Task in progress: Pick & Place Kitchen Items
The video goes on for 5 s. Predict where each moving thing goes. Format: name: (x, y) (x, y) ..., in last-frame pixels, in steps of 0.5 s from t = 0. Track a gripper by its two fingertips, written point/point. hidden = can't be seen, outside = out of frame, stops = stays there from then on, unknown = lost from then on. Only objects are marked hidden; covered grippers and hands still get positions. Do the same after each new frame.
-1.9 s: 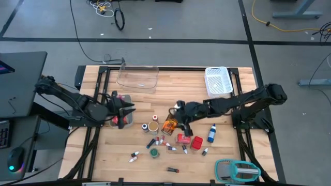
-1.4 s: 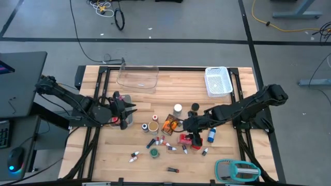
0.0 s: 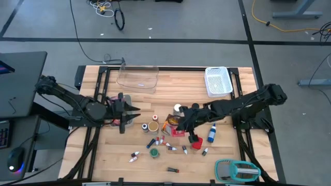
red packet: (177, 131) (172, 120) (172, 118) (172, 116) (186, 128) (189, 131) (187, 131) (185, 132) (183, 132) (176, 125) (174, 122)
robot's left gripper: (140, 109)/(141, 114) (156, 108)/(155, 116) (169, 110)/(168, 118) (169, 111)/(169, 116) (167, 111)/(167, 112) (167, 115)/(166, 118) (167, 113)/(166, 117) (167, 113)/(166, 117) (167, 113)/(166, 117) (167, 116)/(166, 120) (167, 121)/(165, 126)
robot's right gripper: (177, 129)/(177, 129) (172, 117)/(172, 117) (172, 117)/(172, 117) (171, 116)/(171, 116) (169, 116)/(169, 115) (181, 125)/(180, 120) (194, 127)/(198, 121) (194, 128)/(197, 125) (193, 126)/(194, 126) (185, 116)/(185, 116) (183, 114)/(183, 114)

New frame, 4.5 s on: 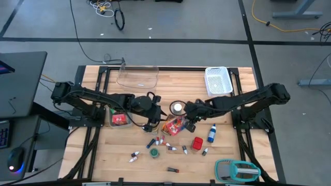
red packet: (176, 125) (174, 122) (170, 121) (167, 120) (164, 119) (136, 121) (123, 124) (120, 115) (120, 114) (120, 112) (118, 111)
grey bin with tea boxes: (121, 111) (121, 111) (121, 111) (121, 111) (121, 111) (121, 111) (120, 110) (118, 107) (118, 106) (116, 104) (115, 103)
robot's left gripper: (167, 116)/(166, 120) (167, 121)/(165, 126) (168, 121)/(165, 125) (167, 120)/(167, 121) (159, 121)/(159, 122) (132, 120)/(132, 120) (122, 125)/(122, 125) (119, 115)/(119, 115) (120, 117)/(120, 118) (117, 110)/(119, 113) (108, 101)/(112, 104)
robot's right gripper: (185, 116)/(185, 116) (183, 114)/(183, 114) (179, 115)/(179, 115) (178, 108)/(178, 107) (174, 105)/(176, 101) (174, 105)/(175, 101) (174, 105)/(175, 100) (173, 105)/(174, 100) stops

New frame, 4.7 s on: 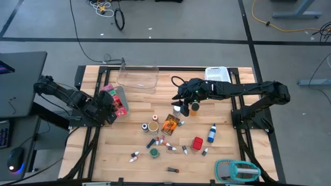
red packet: (119, 111) (117, 111) (115, 111) (114, 111) (113, 111) (112, 112) stops
robot's left gripper: (115, 106)/(118, 110) (118, 102)/(120, 105) (122, 110)/(122, 111) (117, 108)/(117, 108) (113, 112)/(113, 112) (110, 109)/(110, 109) (129, 101)/(129, 102) (149, 105)/(149, 105) (151, 103)/(151, 107) (150, 99)/(151, 105) (150, 99)/(151, 104)
robot's right gripper: (172, 104)/(173, 99) (172, 104)/(172, 99) (172, 104)/(172, 99) (172, 104)/(172, 99) (172, 104)/(172, 99) (171, 104)/(172, 98) (172, 103)/(173, 97) (175, 98)/(175, 92) stops

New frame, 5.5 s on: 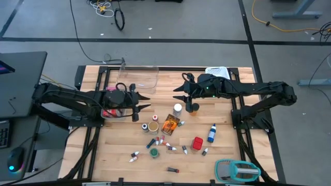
jar with tan lid: (153, 128) (153, 128) (153, 128) (153, 128) (153, 128) (154, 127) (153, 115) (151, 95) (150, 76) (150, 72) (152, 73)
robot's left gripper: (150, 99)/(151, 104) (151, 110)/(150, 115) (157, 122)/(154, 132) (156, 120)/(154, 132) (157, 120)/(155, 131) (156, 121)/(155, 131) (160, 113)/(161, 123) (151, 77)/(156, 86) (147, 69)/(154, 75) (149, 70)/(156, 75) (150, 67)/(157, 74)
robot's right gripper: (173, 97)/(174, 91) (173, 97)/(174, 91) (172, 95)/(173, 89) (170, 90)/(171, 83) (173, 97)/(174, 90) (174, 107)/(175, 99) (174, 107)/(175, 99) (174, 107)/(174, 99) (174, 107)/(174, 99) (173, 107)/(174, 99) (174, 104)/(175, 96)

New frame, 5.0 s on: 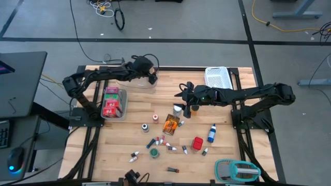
shaker with white lid: (177, 110) (177, 110) (177, 110) (177, 110) (177, 110) (177, 107) (170, 95) (148, 74) (138, 70) (132, 71) (132, 71)
robot's left gripper: (150, 67)/(157, 74) (156, 72)/(160, 82) (165, 101)/(166, 112) (175, 101)/(177, 112) (178, 102)/(180, 112) (178, 103)/(180, 110) (173, 90)/(176, 96) (147, 66)/(153, 71) (136, 67)/(142, 69) (131, 68)/(137, 69) (130, 68)/(136, 70)
robot's right gripper: (174, 104)/(175, 96) (174, 104)/(175, 95) (177, 108)/(178, 100) (183, 110)/(184, 103) (187, 111)/(188, 104) (186, 111)/(188, 104) (186, 111)/(187, 104) (185, 111)/(186, 104) (184, 111)/(185, 103) (182, 110)/(183, 102) (181, 109)/(182, 102)

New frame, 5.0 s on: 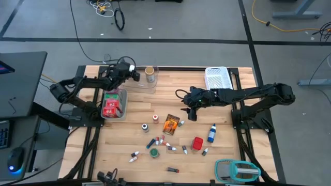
orange spice bottle with black cap: hidden (194, 110) hidden hidden hidden hidden hidden (161, 85) (152, 82) (149, 82) hidden
robot's left gripper: (130, 68)/(136, 70) (129, 63)/(137, 67) (140, 64)/(145, 72) (146, 73)/(150, 82) (147, 76)/(150, 85) (146, 77)/(150, 86) (146, 76)/(150, 86) (147, 74)/(149, 85) (143, 73)/(144, 83) stops
robot's right gripper: (181, 109)/(182, 102) (178, 108)/(179, 100) (185, 111)/(187, 104) (191, 107)/(194, 101) (193, 108)/(197, 102) (193, 109)/(197, 104) (183, 106)/(186, 100) (166, 83)/(170, 77) (148, 76)/(153, 71) (150, 80)/(154, 75) (157, 84)/(161, 79)

